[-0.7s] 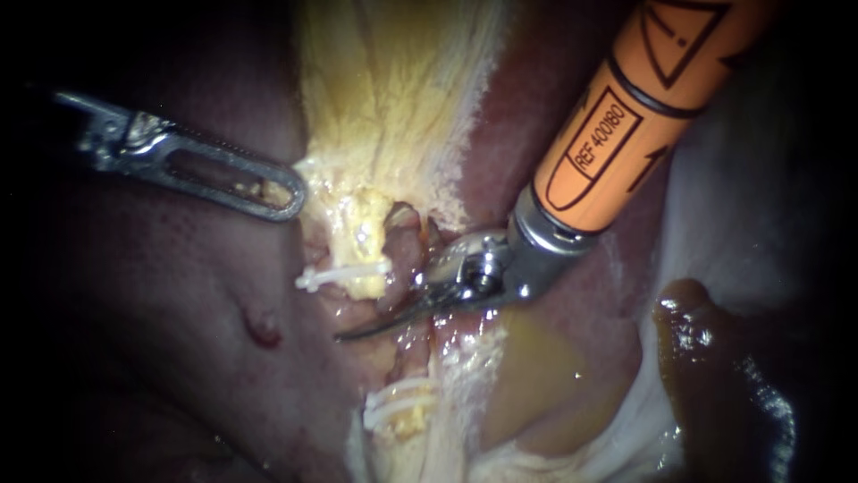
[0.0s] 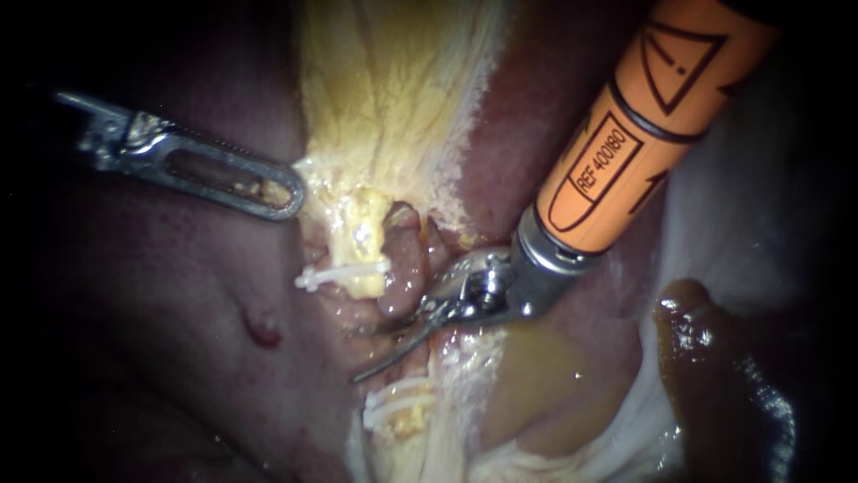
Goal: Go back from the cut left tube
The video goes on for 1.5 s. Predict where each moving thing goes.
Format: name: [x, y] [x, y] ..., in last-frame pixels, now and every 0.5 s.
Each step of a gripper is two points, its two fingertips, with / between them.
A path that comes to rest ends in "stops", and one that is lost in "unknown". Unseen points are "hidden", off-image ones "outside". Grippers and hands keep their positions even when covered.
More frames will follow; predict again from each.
left gripper: [302, 196]/[298, 204] [302, 196]/[298, 204] [327, 201]/[323, 210] [353, 206]/[349, 215]
right gripper: [349, 331]/[353, 381] [397, 326]/[391, 394] [454, 290]/[456, 362] [512, 253]/[520, 330]

